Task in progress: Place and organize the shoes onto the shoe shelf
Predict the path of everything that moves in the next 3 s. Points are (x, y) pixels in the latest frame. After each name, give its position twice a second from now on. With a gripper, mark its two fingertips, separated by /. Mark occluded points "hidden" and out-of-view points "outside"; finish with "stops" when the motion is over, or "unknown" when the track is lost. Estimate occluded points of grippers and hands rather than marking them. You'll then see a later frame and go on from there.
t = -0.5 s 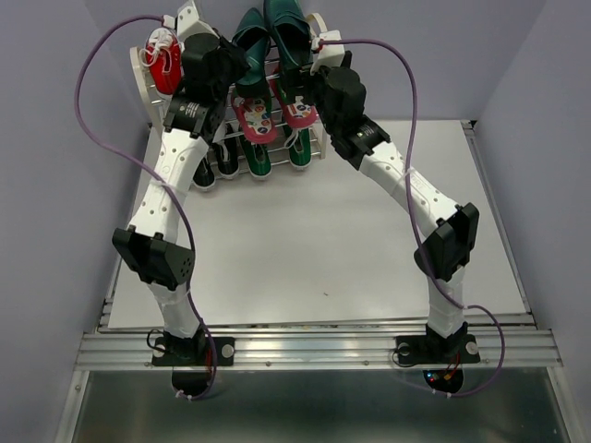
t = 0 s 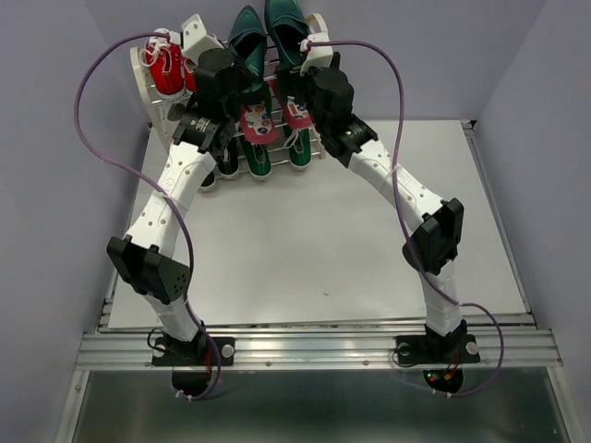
green loafer: (288, 34) (290, 42) (292, 51) stops
robot's left gripper: (239, 60)/(241, 59) (239, 69)/(268, 50) (228, 67)/(260, 46) (208, 74)/(243, 53) (179, 141)/(212, 120) (189, 213)/(217, 192) (190, 226)/(215, 204)
robot's right gripper: (280, 75)/(315, 66) (289, 76)/(312, 70) (296, 63)/(306, 60) (285, 82)/(319, 70) (312, 74)/(352, 64) (351, 199)/(384, 199) (359, 202)/(392, 208)

